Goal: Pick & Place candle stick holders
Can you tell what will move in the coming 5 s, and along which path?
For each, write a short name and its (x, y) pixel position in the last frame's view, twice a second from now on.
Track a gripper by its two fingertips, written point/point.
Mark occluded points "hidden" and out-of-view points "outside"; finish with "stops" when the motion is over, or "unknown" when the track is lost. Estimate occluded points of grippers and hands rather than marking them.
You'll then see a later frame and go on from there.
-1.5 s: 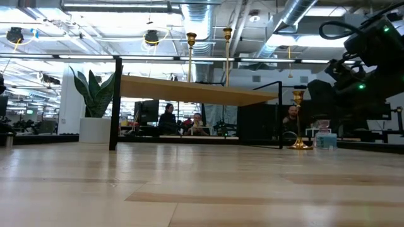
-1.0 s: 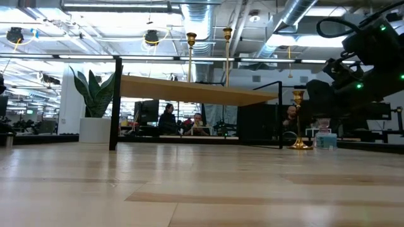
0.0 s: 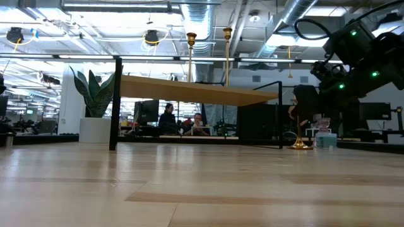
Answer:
gold candlestick holder: (299, 120) (299, 120) (299, 120) (298, 119) (296, 116) (295, 113) (294, 108) (293, 100) (291, 82) (294, 58) (282, 24)
robot's right gripper: (292, 114)/(308, 114) (287, 111)/(301, 112) (287, 114)/(300, 115) (290, 116)/(294, 116) (291, 117)/(292, 117) (290, 112)/(290, 112) (287, 106)/(287, 106) (287, 98)/(287, 98) (287, 79)/(288, 79) (289, 54)/(289, 54) (285, 12)/(285, 12)

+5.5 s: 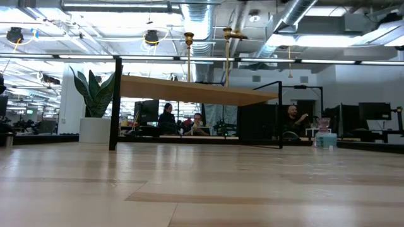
gold candlestick holder: (239, 12) (167, 24) (145, 47) (147, 50) (149, 53) (148, 53) (148, 55) (144, 61) stops
robot's right gripper: outside (162, 15)/(162, 15) (141, 42)/(141, 42) (144, 45)/(144, 45) (145, 46)/(145, 46) (145, 46)/(145, 46) (145, 48)/(145, 48) (138, 57)/(138, 57) (140, 57)/(141, 58) (140, 58)/(142, 59) (138, 60)/(146, 62)

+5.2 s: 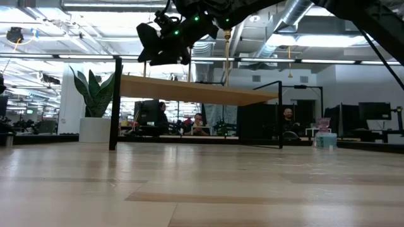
robot's right gripper: (139, 61)/(150, 64) (157, 34)/(166, 40) (253, 31)/(263, 28) (325, 69)/(342, 67) (338, 90)/(359, 90) (320, 102)/(337, 100) (316, 113)/(337, 110) (311, 120)/(332, 119) (311, 127)/(332, 127) (310, 131)/(330, 131) (314, 131)/(326, 130)

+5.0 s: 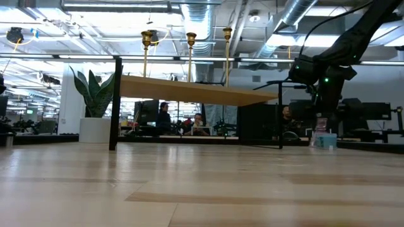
pink glass candle holder: (321, 133) (318, 133) (316, 133) (316, 133) (316, 133) (315, 133) (315, 133) (313, 133) stops
robot's right gripper: (314, 131)/(326, 130) (319, 131)/(320, 131) (315, 134)/(320, 133) (303, 127)/(325, 128) (299, 124)/(319, 127) (295, 125)/(314, 128) (294, 128)/(314, 133) (303, 121)/(323, 124) (302, 124)/(322, 124) (297, 126)/(317, 125) (297, 131)/(316, 129)

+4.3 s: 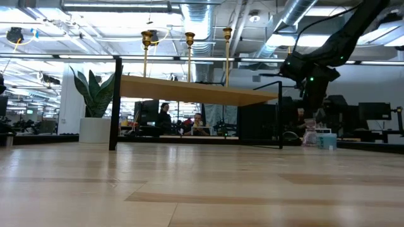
pink glass candle holder: (311, 133) (311, 133) (311, 133) (311, 133) (318, 133) (318, 133) (318, 133) (320, 133) stops
robot's right gripper: (296, 124)/(316, 123) (298, 129)/(318, 128) (302, 134)/(316, 132) (310, 134)/(312, 134) (307, 136)/(307, 136) (293, 95)/(302, 93) (300, 108)/(321, 106) (302, 121)/(322, 118) (299, 125)/(320, 122) (305, 132)/(323, 128) (317, 131)/(319, 130)

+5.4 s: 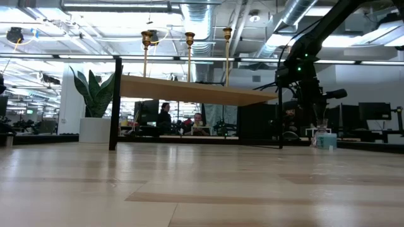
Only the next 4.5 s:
pink glass candle holder: (321, 133) (314, 120) (300, 88) (280, 53) (247, 50) (247, 72) (246, 74) (244, 76) stops
robot's right gripper: (317, 127)/(319, 127) (313, 111)/(314, 111) (309, 78)/(310, 78) (280, 41)/(281, 41) (249, 39)/(249, 39) (246, 61)/(247, 61) (244, 63)/(245, 63) (243, 65)/(244, 65) stops

